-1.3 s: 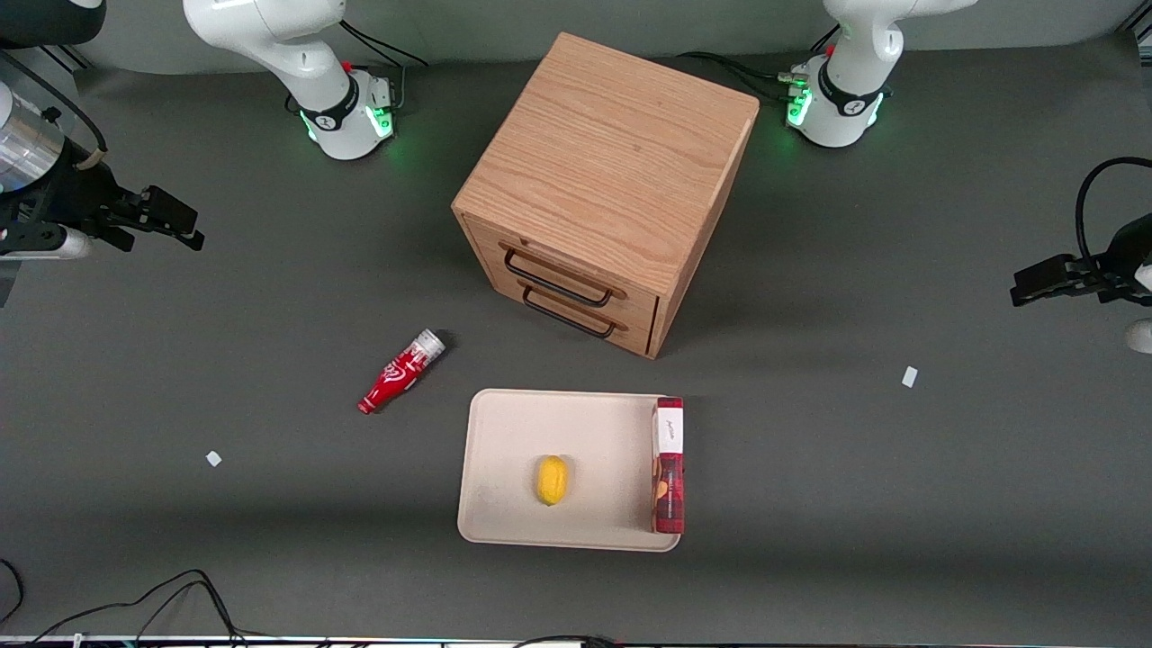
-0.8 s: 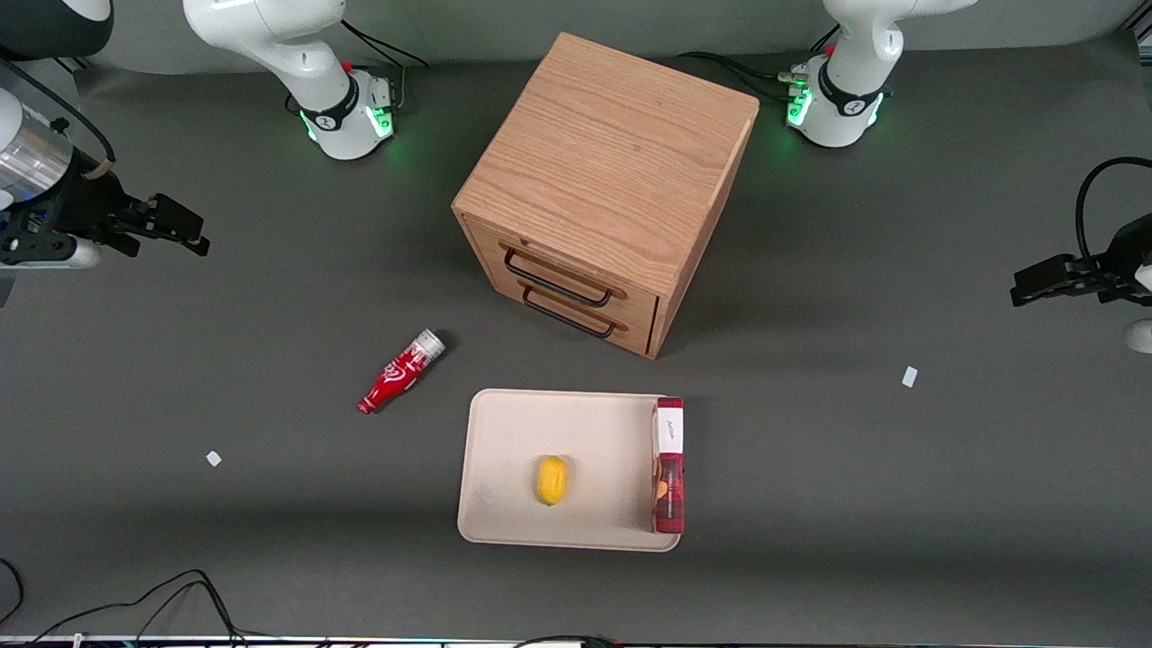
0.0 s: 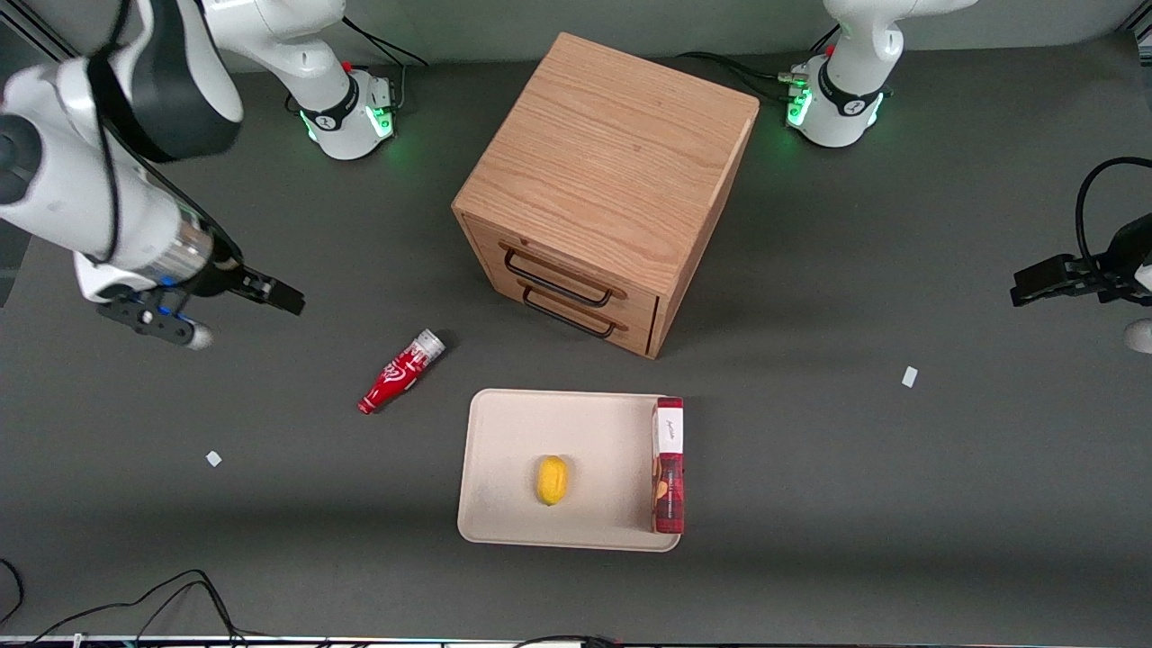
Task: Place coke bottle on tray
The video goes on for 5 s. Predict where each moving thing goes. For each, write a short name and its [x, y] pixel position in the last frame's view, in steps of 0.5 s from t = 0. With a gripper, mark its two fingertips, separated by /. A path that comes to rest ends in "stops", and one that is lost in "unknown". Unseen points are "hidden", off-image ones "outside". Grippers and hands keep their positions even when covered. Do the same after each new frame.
red coke bottle: [403, 371] [403, 371] [403, 371] [403, 371] [403, 371] [400, 371] [386, 375] [355, 384] [363, 406] [433, 463] [472, 482]
gripper: [245, 288]/[298, 307] [341, 322]/[380, 352] [381, 343]/[413, 374] [392, 351]/[423, 381] [400, 358]/[420, 378] [401, 361]/[419, 378] [386, 362]/[407, 380] [340, 369]/[367, 386] [351, 392]/[385, 401] [423, 454]/[456, 455] [462, 475]/[491, 475]

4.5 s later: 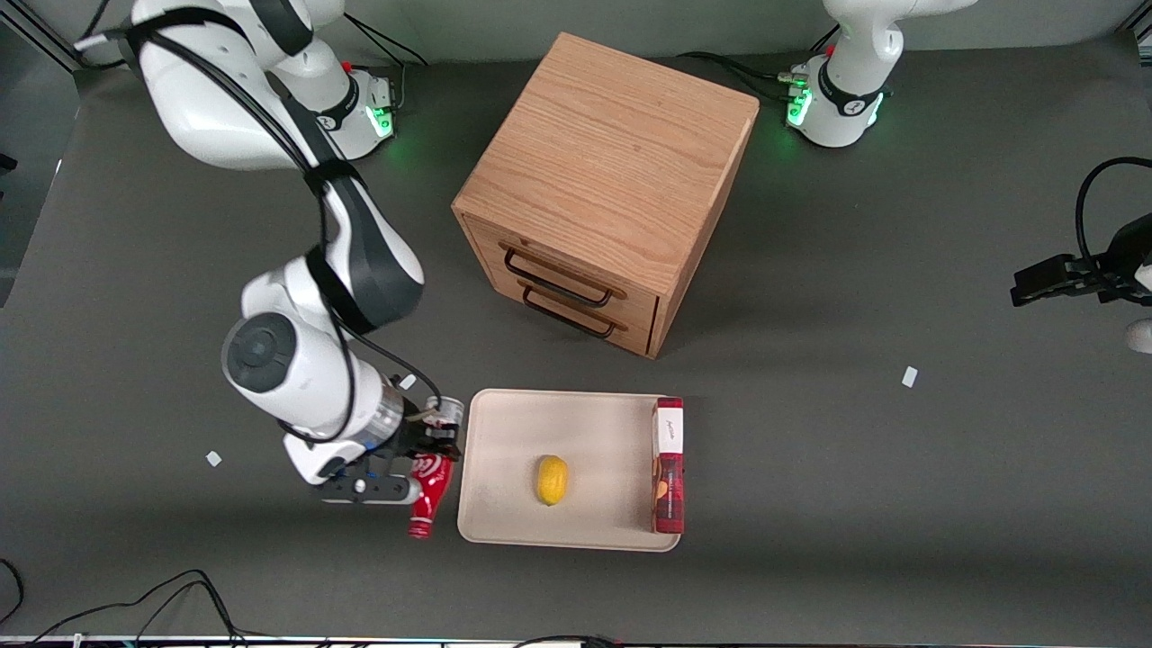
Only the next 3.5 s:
red coke bottle: [436, 464] [472, 483] [483, 487] [491, 495] [502, 493] stops
gripper: [425, 456]/[458, 456] [463, 475]/[492, 475] [475, 481]/[502, 482] [473, 483]/[508, 484] [467, 484]/[513, 484] [452, 488]/[501, 488] [351, 447]/[406, 449] [254, 339]/[313, 344]

